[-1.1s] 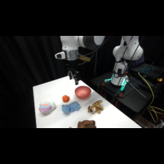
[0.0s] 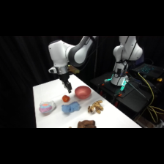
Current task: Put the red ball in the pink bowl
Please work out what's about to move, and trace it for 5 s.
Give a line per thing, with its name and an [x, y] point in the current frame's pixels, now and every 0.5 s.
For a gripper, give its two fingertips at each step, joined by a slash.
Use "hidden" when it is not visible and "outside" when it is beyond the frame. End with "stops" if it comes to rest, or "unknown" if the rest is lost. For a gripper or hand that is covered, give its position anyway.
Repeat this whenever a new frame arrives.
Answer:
red-orange ball: [66, 98] [66, 98] [66, 98] [66, 98] [65, 98] [64, 98] [62, 95] [72, 89] [81, 86] [86, 86] [86, 88]
gripper: [66, 87]/[70, 93] [66, 93]/[70, 98] [68, 96]/[72, 101] [68, 96]/[72, 101] [67, 98]/[70, 101] [67, 98]/[67, 99] [65, 95]/[65, 96] [74, 89]/[74, 89] [87, 86]/[88, 87] [90, 86]/[90, 87] [88, 86]/[89, 87]

